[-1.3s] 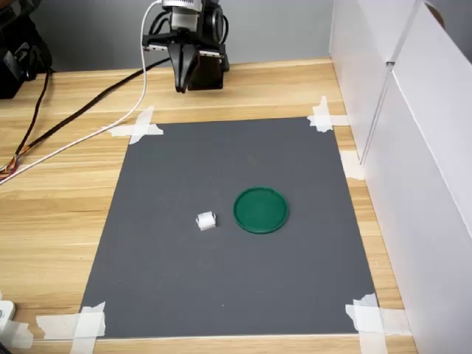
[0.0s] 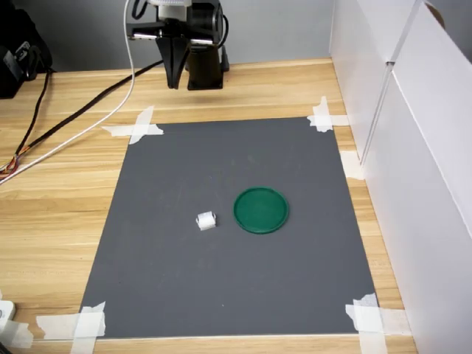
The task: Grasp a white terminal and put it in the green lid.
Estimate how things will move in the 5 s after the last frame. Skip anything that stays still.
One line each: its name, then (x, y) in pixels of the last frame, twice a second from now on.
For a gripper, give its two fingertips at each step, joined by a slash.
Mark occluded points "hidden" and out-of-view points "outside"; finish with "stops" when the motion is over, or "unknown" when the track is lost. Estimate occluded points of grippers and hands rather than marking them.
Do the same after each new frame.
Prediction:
gripper: (175, 89)/(175, 89) (167, 121)/(167, 121) (164, 136)/(164, 136) (185, 152)/(165, 165) (220, 159)/(185, 191) (221, 191)/(189, 224) (225, 211)/(194, 243) (226, 213)/(197, 245) (224, 213)/(197, 241) (217, 215)/(195, 238) (217, 215)/(195, 238)

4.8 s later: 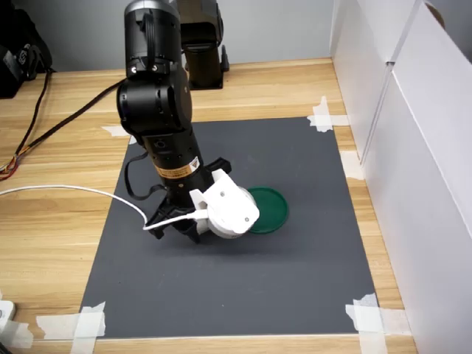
white terminal: (205, 224) (205, 225) (204, 224) (201, 219) (235, 206) hidden hidden (252, 209) stops
gripper: (217, 215)/(195, 238) (216, 218)/(195, 240) (213, 218)/(197, 234) (209, 213)/(193, 230) (263, 188)/(254, 207) (279, 184)/(271, 202) (267, 183)/(259, 202) (272, 176)/(257, 203) (173, 136)/(172, 136) (156, 81)/(156, 81) unknown

